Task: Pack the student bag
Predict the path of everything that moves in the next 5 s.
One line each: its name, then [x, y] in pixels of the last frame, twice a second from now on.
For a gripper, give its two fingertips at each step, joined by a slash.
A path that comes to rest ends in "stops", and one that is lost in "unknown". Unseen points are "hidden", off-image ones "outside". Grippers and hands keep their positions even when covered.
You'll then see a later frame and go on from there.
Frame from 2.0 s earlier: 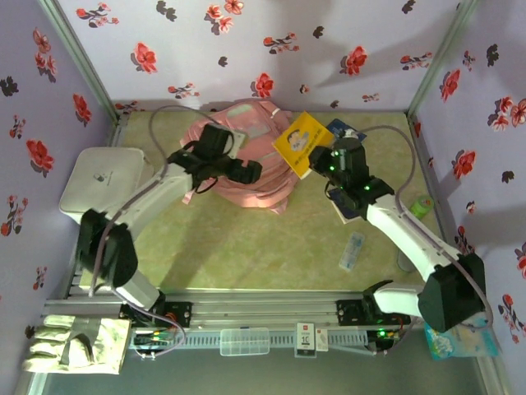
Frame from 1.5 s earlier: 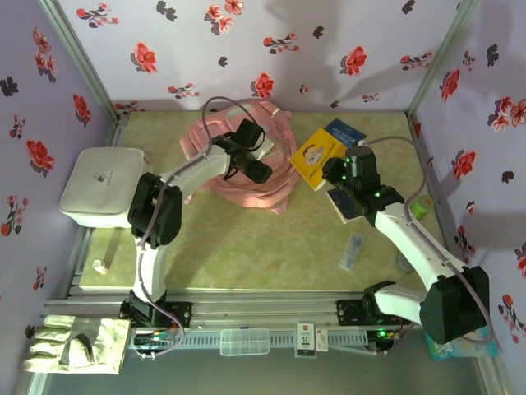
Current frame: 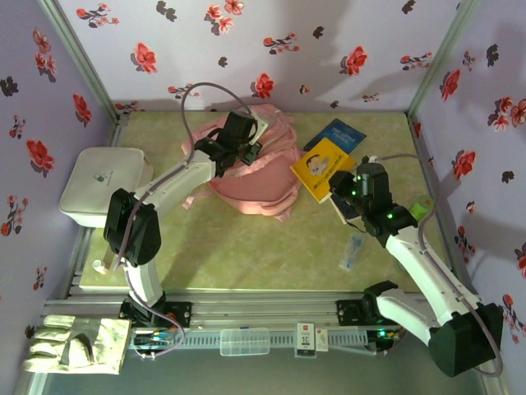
pink backpack: [242, 160] [247, 165] [251, 169] [247, 168] [232, 167] [222, 167] [217, 170] [214, 173] stops
yellow book: [324, 169] [290, 162] [260, 156] [247, 152] [232, 153] [222, 154] hidden hidden hidden hidden hidden
blue Little Prince book: [335, 144] [335, 144] [335, 144] [335, 144] [335, 144] [335, 144] [335, 145] [334, 145] [330, 151] [312, 182] [301, 201]
robot's left gripper: [250, 141]/[251, 142] [245, 132]/[246, 132] [241, 132]/[243, 132] [238, 131]/[239, 131] [220, 128]/[222, 129] [198, 152]/[207, 154] [185, 156]/[215, 160] [185, 156]/[214, 159] [188, 157]/[217, 160] [196, 154]/[224, 155] [226, 157]/[253, 158]
robot's right gripper: [335, 176]/[337, 178] [295, 178]/[297, 180] [272, 164]/[273, 165] [259, 163]/[260, 165] [251, 159]/[257, 168] [286, 156]/[300, 170] [313, 144]/[330, 156] [308, 140]/[324, 150] [303, 151]/[318, 160] [280, 191]/[297, 199] [280, 204]/[298, 213]

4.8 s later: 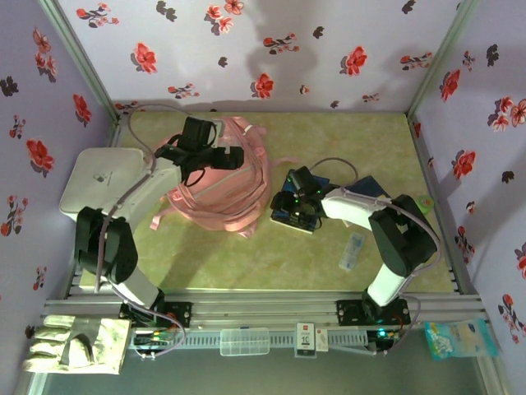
blue Little Prince book: [301, 201] [301, 202] [301, 202] [301, 202] [301, 202] [301, 202] [305, 199] [304, 193] [298, 188] [266, 137] [252, 119]
robot's left gripper: [212, 155]/[239, 156] [252, 167]/[277, 169] [274, 188]/[293, 191] [276, 192]/[291, 195] [278, 194]/[290, 196] [280, 197]/[290, 198] [284, 195]/[292, 195] [292, 195]/[299, 194] [285, 189]/[287, 189] [251, 142]/[253, 141] [248, 128]/[249, 126]
robot's right gripper: [277, 207]/[294, 216] [300, 187]/[316, 197] [315, 204]/[324, 209] [316, 206]/[323, 209] [317, 206]/[322, 210] [317, 207]/[322, 210] [318, 206]/[323, 209] [315, 202]/[319, 205] [311, 197]/[323, 205] [294, 156]/[306, 173] [272, 135]/[273, 157]

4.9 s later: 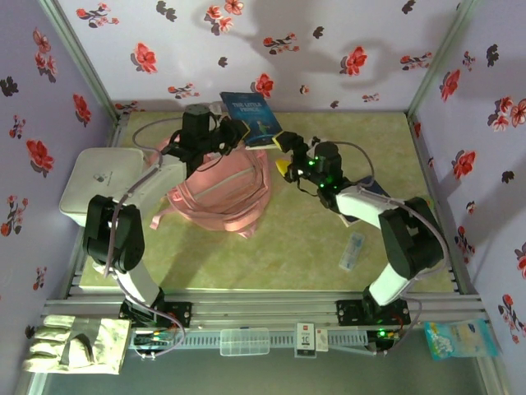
pink backpack: [214, 173] [214, 173] [214, 173] [214, 173] [214, 173] [214, 171] [229, 171] [237, 172] stops
blue Little Prince book: [252, 120] [253, 117] [259, 123] [295, 134] [311, 146] [317, 153] [312, 160] [284, 172] [259, 166] [247, 161] [238, 159]
robot's left gripper: [248, 130]/[249, 129] [248, 124]/[249, 122] [244, 138]/[248, 129] [218, 150]/[240, 149] [226, 187]/[238, 198] [230, 188]/[232, 191] [230, 152]/[231, 152] [232, 136]/[233, 136] stops
robot's right gripper: [275, 139]/[278, 160] [265, 128]/[263, 145] [271, 136]/[271, 138] [304, 147]/[305, 149] [315, 158]/[317, 159] [316, 165]/[318, 166] [325, 171]/[327, 172] [294, 181]/[295, 183] [264, 171]/[265, 173] [252, 168]/[254, 171] [241, 158]/[246, 169]

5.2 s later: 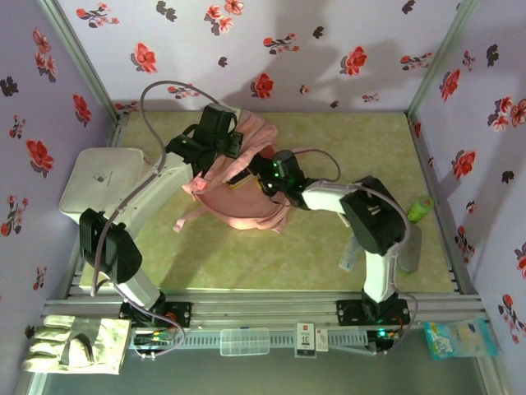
pink backpack: [238, 172] [229, 175] stops
navy book with yellow label: [359, 201] [359, 201] [359, 201] [358, 200] [339, 199] [327, 199] stops
robot's left gripper: [231, 135]/[231, 136] [219, 156]/[231, 160] [221, 166]/[249, 171] [227, 166]/[254, 171] [239, 166]/[265, 170] [270, 172]/[295, 175] [300, 189]/[319, 192] [302, 197]/[318, 199] [303, 199]/[318, 200] [305, 197]/[317, 196] [307, 189]/[318, 187]
robot's right gripper: [248, 167]/[256, 179] [296, 183]/[311, 197] [331, 174]/[350, 190] [345, 170]/[362, 185] [320, 171]/[337, 183] [324, 163]/[340, 177] [342, 196]/[351, 202] [342, 204]/[349, 208] [338, 204]/[345, 208] stops

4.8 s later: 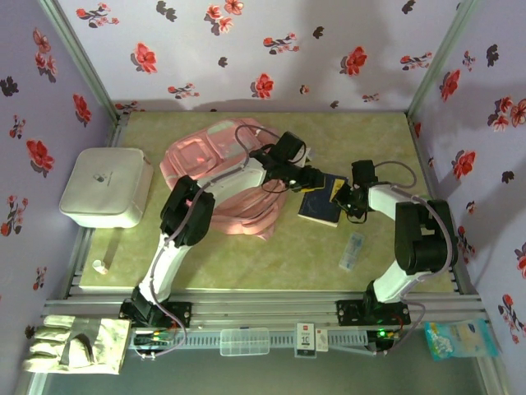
navy book with yellow label: [323, 198] [323, 198] [323, 198] [323, 198] [325, 193] [308, 172] [285, 147] [269, 128] [262, 120] [265, 124] [284, 133]
robot's left gripper: [314, 188]/[323, 186] [299, 197]/[311, 196] [300, 199]/[310, 198] [303, 201]/[312, 199] [312, 194]/[319, 192] [312, 196]/[313, 195] [291, 163]/[292, 163] [257, 144]/[258, 143] [258, 135]/[259, 133] [256, 137]/[259, 133] [236, 162]/[256, 155]
robot's right gripper: [335, 202]/[341, 207] [336, 203]/[341, 207] [336, 203]/[341, 207] [336, 203]/[341, 207] [333, 200]/[336, 204] [332, 199]/[338, 204] [328, 180]/[341, 193] [291, 154]/[294, 173] [271, 134]/[268, 152] [272, 135]/[272, 138] [290, 140]/[291, 142]

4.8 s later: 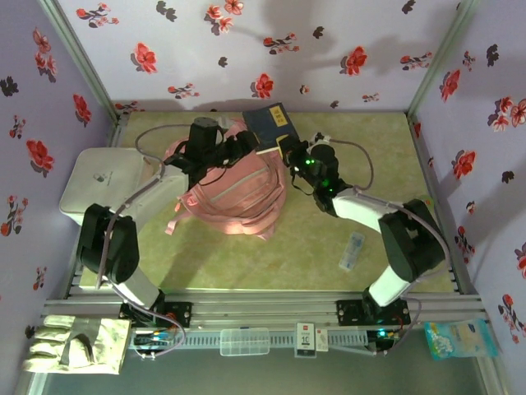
pink backpack: [225, 175] [225, 175] [225, 175] [225, 175] [224, 174] [228, 172] [232, 170] [235, 170] [238, 170] stops
navy book with yellow label: [271, 128] [302, 140] [327, 151] [328, 154] [328, 154] [324, 159] [310, 161] [283, 158] [255, 156] [241, 154] [240, 154]
robot's left gripper: [245, 152]/[258, 141] [229, 174]/[255, 180] [234, 185]/[252, 198] [236, 185]/[248, 195] [239, 188]/[247, 196] [238, 169]/[238, 169] [240, 141]/[240, 141] [242, 137]/[242, 137] stops
robot's right gripper: [279, 139]/[280, 141] [315, 148]/[316, 150] [331, 162]/[333, 163] [332, 164]/[333, 165] [332, 164]/[333, 166] [332, 167]/[334, 169] [314, 172]/[315, 173] [279, 181]/[280, 182] [265, 167]/[266, 168] [248, 162]/[250, 165] [261, 159]/[266, 169]

